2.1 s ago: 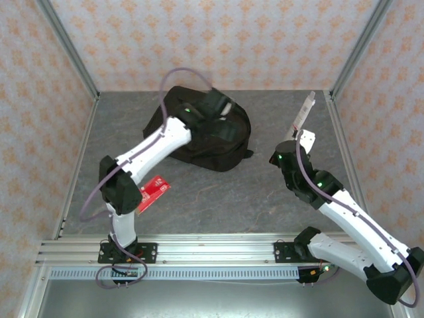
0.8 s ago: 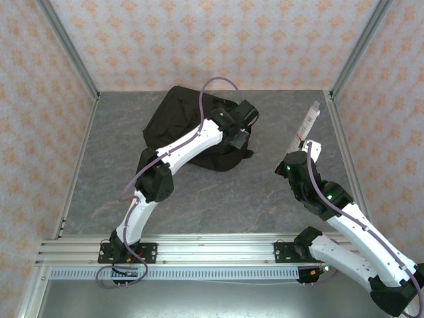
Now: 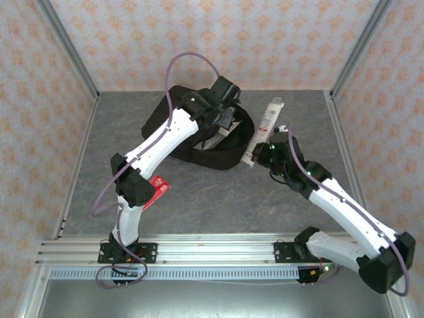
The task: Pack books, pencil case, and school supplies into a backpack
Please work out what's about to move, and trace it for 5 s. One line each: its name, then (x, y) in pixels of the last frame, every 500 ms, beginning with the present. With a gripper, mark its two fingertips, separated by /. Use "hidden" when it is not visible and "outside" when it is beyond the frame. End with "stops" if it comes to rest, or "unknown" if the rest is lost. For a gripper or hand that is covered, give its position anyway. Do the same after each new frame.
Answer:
white stationery packet: (262, 132) (248, 133) (233, 135) (218, 136) hidden hidden hidden hidden hidden hidden hidden
robot's left gripper: (222, 114)/(222, 114) (214, 112)/(214, 112) (216, 111)/(216, 111) (216, 109)/(217, 109) (195, 122)/(216, 128) (131, 171)/(154, 160) (128, 196)/(146, 180) (132, 197)/(149, 182) (132, 197)/(150, 184) (140, 197)/(158, 184) (144, 199)/(161, 186)
robot's right gripper: (268, 142)/(268, 142) (232, 134)/(232, 134) (208, 111)/(213, 120) (229, 111)/(241, 123) (271, 121)/(287, 133) (222, 146)/(242, 147) (196, 183)/(213, 178) (196, 187)/(213, 182) (181, 180)/(195, 182) (172, 174)/(181, 177) (168, 174)/(174, 176)

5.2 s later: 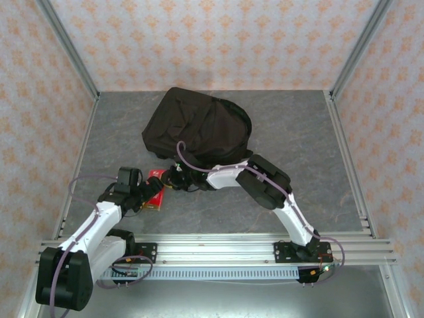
black backpack: (197, 128) (197, 128) (197, 128) (197, 128) (197, 128) (197, 128) (198, 133) (205, 150) (203, 147) (201, 145) (198, 144)
white stationery packet: hidden hidden hidden hidden hidden hidden (212, 143) (218, 153) (213, 153) (210, 153) (210, 153)
red stationery pack: (154, 189) (174, 181) (193, 173) (227, 166) (266, 160) (304, 153) (284, 157) (244, 155) (227, 145) (217, 139) hidden
robot's left gripper: (145, 199)/(161, 187) (147, 199)/(164, 186) (152, 178)/(170, 171) (197, 131)/(221, 137) (230, 135)/(248, 148) (236, 140)/(236, 140) (226, 131)/(226, 131) (214, 127)/(214, 127) (214, 124)/(214, 124) (208, 118)/(208, 118) (205, 114)/(205, 114)
robot's right gripper: (165, 173)/(168, 175) (169, 173)/(169, 173) (195, 161)/(195, 161) (294, 135)/(294, 135) (322, 146)/(322, 146) (326, 151)/(326, 151) (306, 151)/(306, 151) (266, 145)/(266, 145) (251, 139)/(251, 139) (213, 129)/(220, 139) (238, 126)/(253, 134)

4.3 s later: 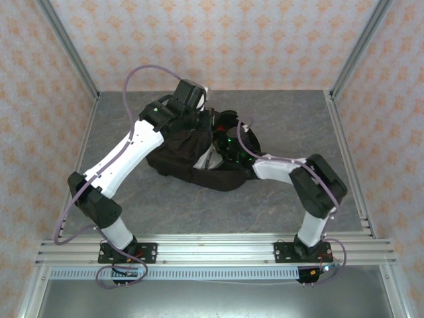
black backpack: (202, 146) (199, 145) (196, 144) (193, 142) stops
robot's left gripper: (211, 120)/(211, 120) (206, 115)/(206, 115) (209, 116)/(209, 116) (221, 143)/(221, 143) (226, 155)/(226, 155) (211, 140)/(229, 144) (150, 141)/(172, 135) (133, 161)/(151, 148) (134, 163)/(152, 150) (147, 176)/(162, 161) (159, 169)/(168, 157)
robot's right gripper: (221, 130)/(222, 131) (227, 126)/(239, 136) (248, 133)/(265, 138) (269, 132)/(285, 138) (266, 133)/(280, 138) (266, 132)/(283, 137) (204, 150)/(221, 144) (182, 161)/(194, 155) (184, 161)/(188, 159) (193, 163)/(193, 163) (190, 161)/(190, 161)

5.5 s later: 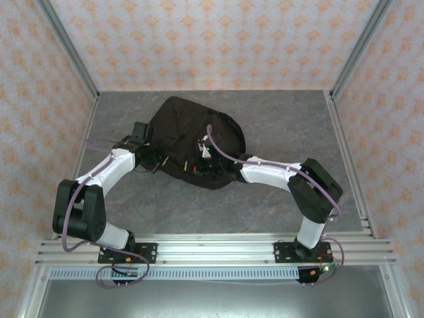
robot's left gripper: (166, 159)/(166, 159) (165, 158)/(165, 158) (162, 157)/(162, 157) (155, 157)/(155, 157) (153, 158)/(153, 158) (154, 158)/(154, 158) (158, 159)/(158, 159) stops
robot's right gripper: (192, 160)/(192, 160) (196, 159)/(196, 159) (209, 160)/(209, 160) (229, 155)/(229, 155) (208, 161)/(215, 162) (179, 159)/(197, 157) (171, 171)/(190, 162) (178, 171)/(189, 164) (188, 165)/(188, 165) (204, 158)/(204, 158) (216, 160)/(216, 160)

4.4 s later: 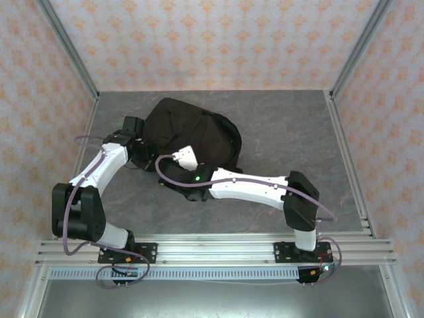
black backpack: (189, 141) (189, 141) (189, 141) (193, 137) (198, 132) (199, 131) (198, 131) (198, 131) (195, 132) (191, 133) (188, 134)
robot's left gripper: (160, 158)/(160, 158) (159, 158)/(159, 158) (158, 157)/(158, 157) (166, 136)/(172, 132) (166, 159)/(173, 152) (175, 158)/(180, 153) (177, 159)/(177, 159) (170, 156)/(170, 156) (162, 155)/(163, 155) (148, 173)/(159, 162) (162, 184)/(171, 174)
robot's right gripper: (201, 158)/(201, 158) (214, 160)/(214, 160) (231, 155)/(231, 155) (211, 164)/(211, 164) (198, 160)/(198, 160) (195, 160)/(195, 160) (203, 160)/(203, 160) (221, 156)/(221, 156) (227, 154)/(227, 154) (196, 161)/(196, 161) (191, 161)/(191, 161)

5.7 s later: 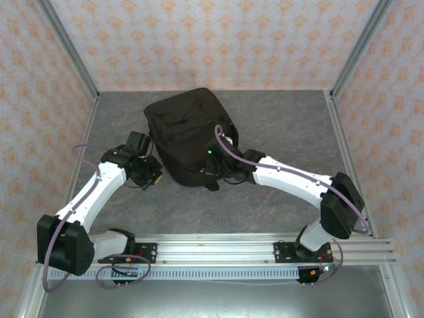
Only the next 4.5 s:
black backpack: (192, 134) (193, 134) (193, 134) (192, 134) (190, 134) (186, 137) (183, 139) (181, 140) (177, 141) (174, 144)
robot's left gripper: (160, 177)/(160, 177) (167, 177)/(175, 170) (175, 174)/(183, 167) (176, 171)/(176, 171) (170, 169)/(170, 169) (162, 171)/(162, 171) (154, 170)/(154, 170) (150, 169)/(150, 169) (134, 158)/(140, 155) (148, 170)/(162, 161)
robot's right gripper: (218, 156)/(218, 156) (218, 157)/(218, 157) (217, 157)/(217, 157) (222, 158)/(222, 158) (227, 150)/(227, 150) (215, 151)/(215, 151) (212, 161)/(212, 161) (236, 146)/(236, 146) (220, 150)/(220, 150) (202, 160)/(202, 160)

